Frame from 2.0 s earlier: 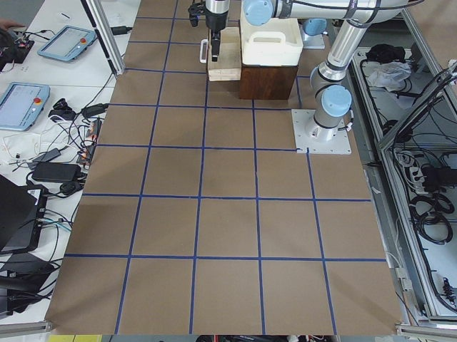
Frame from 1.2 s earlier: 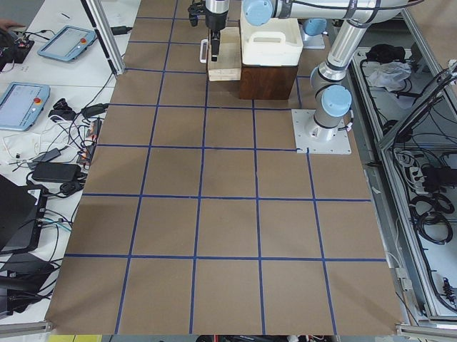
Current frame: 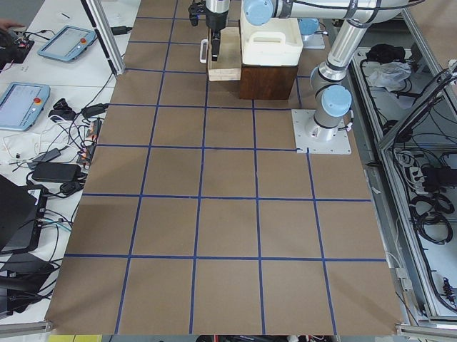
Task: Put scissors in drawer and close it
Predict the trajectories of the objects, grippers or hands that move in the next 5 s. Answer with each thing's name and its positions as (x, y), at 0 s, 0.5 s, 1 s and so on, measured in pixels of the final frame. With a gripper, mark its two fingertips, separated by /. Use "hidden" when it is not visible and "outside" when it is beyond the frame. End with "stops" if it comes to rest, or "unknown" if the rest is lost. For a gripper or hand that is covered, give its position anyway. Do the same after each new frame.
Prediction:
robot's right gripper: (232, 0)/outside outside outside (234, 4)/(220, 3) (232, 9)/(220, 7) (231, 8)/(219, 6) (229, 9)/(222, 8) (228, 10)/(223, 9) (226, 8)/(221, 7) (221, 4)/(216, 3) outside

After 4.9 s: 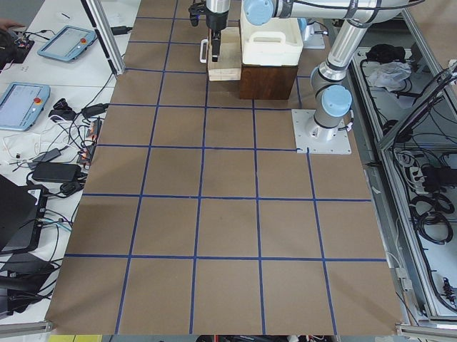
orange-handled scissors: hidden hidden hidden hidden hidden (221, 48) (220, 55) (220, 59) stops
robot's right gripper: outside outside (210, 1)/(203, 1) (219, 21)/(212, 21) (223, 37)/(216, 38) (224, 46)/(218, 47) (225, 48)/(218, 49) (229, 44)/(213, 45) (225, 28)/(207, 25) (218, 6)/outside outside

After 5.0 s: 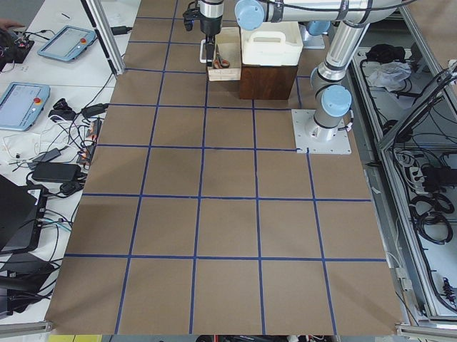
orange-handled scissors: (220, 59) (220, 59) (220, 59) (220, 59) (220, 59) (220, 59) (221, 59) (223, 59) (228, 59) (231, 59) hidden
wooden drawer with white handle: (224, 54) (224, 54) (224, 54) (224, 54) (224, 54) (225, 54) (225, 54) (228, 54) (233, 54) (236, 54) (241, 54)
robot's left gripper: (209, 67)/(209, 54) (202, 62)/(202, 48) (196, 60)/(195, 47) (193, 62)/(192, 50) (193, 68)/(192, 56) (197, 69)/(195, 58) (201, 68)/(199, 57) (205, 66)/(203, 55) (210, 64)/(208, 53) (214, 63)/(212, 52) (219, 63)/(217, 53)

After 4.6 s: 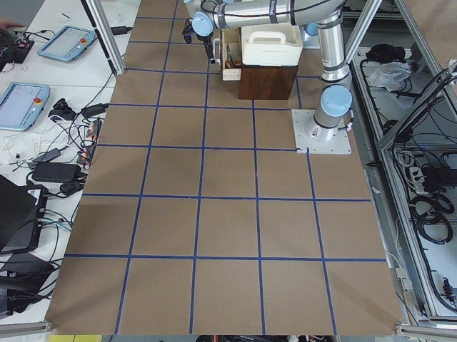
wooden drawer with white handle: (237, 54) (242, 54) (247, 54) (250, 54) (253, 54) stops
robot's left gripper: (215, 63)/(213, 52) (220, 63)/(218, 53) (225, 63)/(222, 54) (228, 63)/(225, 54) (230, 63)/(228, 54) (231, 63)/(228, 54) (231, 63)/(229, 54) (232, 63)/(230, 54) (228, 63)/(225, 53) (204, 57)/(203, 44) (189, 54)/(189, 40)

